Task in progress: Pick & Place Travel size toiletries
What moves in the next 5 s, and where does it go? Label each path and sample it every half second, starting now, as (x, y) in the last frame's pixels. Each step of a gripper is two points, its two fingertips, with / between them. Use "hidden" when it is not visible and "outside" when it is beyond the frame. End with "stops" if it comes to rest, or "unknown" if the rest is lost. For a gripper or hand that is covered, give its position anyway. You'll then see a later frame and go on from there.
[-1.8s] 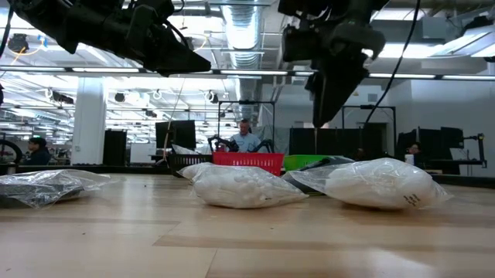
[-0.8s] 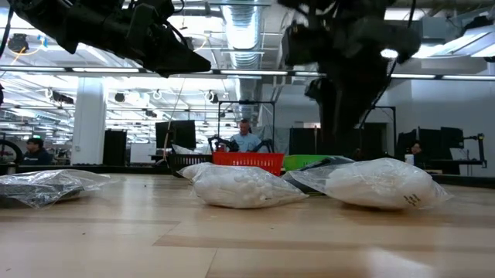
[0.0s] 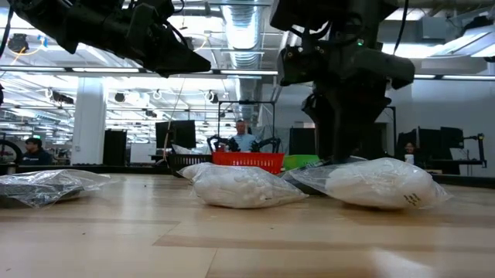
plastic bag of black items: (325, 176) (325, 177) (326, 178) (326, 177) (326, 177) (317, 162) (298, 135) (285, 122) (270, 116) (255, 109) (252, 109)
robot's right gripper: (337, 161)/(323, 162) (339, 166)/(324, 167) (348, 199)/(332, 194) (342, 200)/(328, 196) (340, 202)/(328, 197) (336, 177)/(325, 176) (316, 146)/(306, 148) (299, 141)/(293, 143) (284, 133)/(281, 135) (260, 119)/(260, 121) (252, 119)/(255, 120)

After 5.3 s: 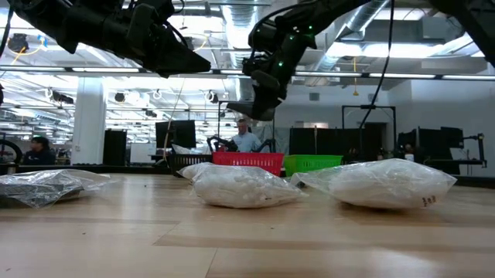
plastic bag of black items: (251, 110) (252, 108) (253, 115) (253, 131) (252, 137) hidden hidden hidden hidden hidden hidden
robot's right gripper: (251, 119)/(255, 120) (252, 118)/(257, 118) (248, 126)/(254, 128) (251, 138)/(257, 139) (252, 140)/(260, 142) (251, 140)/(260, 142) (251, 140)/(260, 142) (249, 140)/(259, 142) (256, 148)/(264, 150) (255, 149)/(260, 151) (255, 139)/(257, 146)

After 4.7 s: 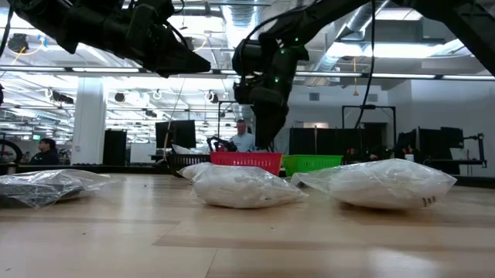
printed bag of white items: (381, 185) (381, 185) (381, 185) (381, 185) (381, 185) (381, 185) (381, 185) (382, 185) (400, 184) (407, 185) (382, 167)
robot's right gripper: (255, 147)/(260, 149) (259, 137)/(258, 145) (267, 129)/(261, 141) (289, 118)/(276, 135) (323, 116)/(299, 137) (318, 131)/(299, 145) (331, 161)/(312, 169) (333, 174)/(319, 178) (338, 187)/(331, 188) (350, 212)/(349, 212) (330, 167)/(330, 167)

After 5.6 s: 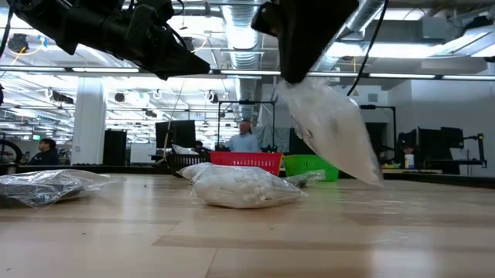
printed bag of white items: (333, 129) (289, 95) (256, 57) (230, 38) (210, 23) (196, 81) (183, 177) stops
robot's left gripper: (209, 70)/(209, 68) (209, 70)/(209, 68) (209, 59)/(207, 56) (211, 40)/(197, 26) (208, 29)/(188, 13) (199, 17)/(181, 4) (191, 11)/(190, 10) (190, 17)/(190, 17) (200, 98)/(196, 95) (200, 127)/(193, 123) (195, 151)/(185, 147)
robot's right gripper: (288, 88)/(288, 88) (257, 55)/(257, 55) (231, 22)/(231, 22) outside outside (190, 1)/(190, 1) (191, 4)/(191, 4) (196, 8)/(196, 8) (217, 23)/(217, 23) (238, 33)/(238, 33) (236, 32)/(236, 32)

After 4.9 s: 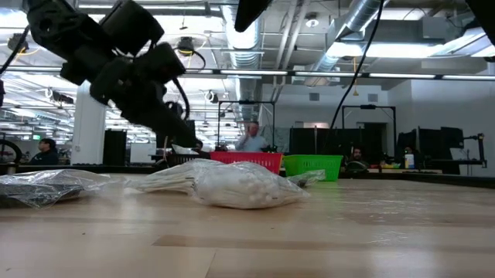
printed bag of white items: (183, 177) (182, 177) (183, 170) (194, 142) (204, 114) (201, 117) (199, 128) (197, 139) (195, 147) (194, 151) (194, 153)
robot's left gripper: (195, 142)/(186, 136) (197, 163)/(186, 159) (191, 180)/(181, 179) (193, 156)/(193, 156) (197, 103)/(197, 103) (194, 106)/(194, 106) (178, 116)/(178, 116) (191, 128)/(191, 128) (193, 137)/(193, 137) (191, 137)/(195, 138) (187, 124)/(192, 124)
robot's right gripper: (237, 32)/(237, 32) (236, 32)/(236, 32) (236, 32)/(236, 32) (238, 41)/(238, 41) (233, 39)/(233, 39) (211, 28)/(211, 28) (208, 41)/(208, 41) (207, 45)/(207, 45) (206, 45)/(206, 45) (206, 45)/(206, 45) (212, 46)/(212, 46)

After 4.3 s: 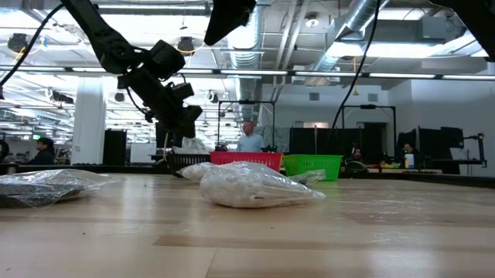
robot's left gripper: (190, 137)/(192, 137) (190, 133)/(195, 134) (189, 116)/(191, 114) (186, 119)/(185, 116) (185, 115)/(181, 111) (181, 108)/(174, 102) (182, 106)/(176, 100) stops
robot's right gripper: (206, 45)/(206, 45) (208, 45)/(208, 45) (211, 41)/(211, 41) (208, 25)/(208, 25) (224, 15)/(224, 15) outside (260, 76)/(260, 76) (271, 140)/(268, 141) (262, 154)/(254, 157) (253, 167)/(244, 167) (258, 187)/(248, 181)

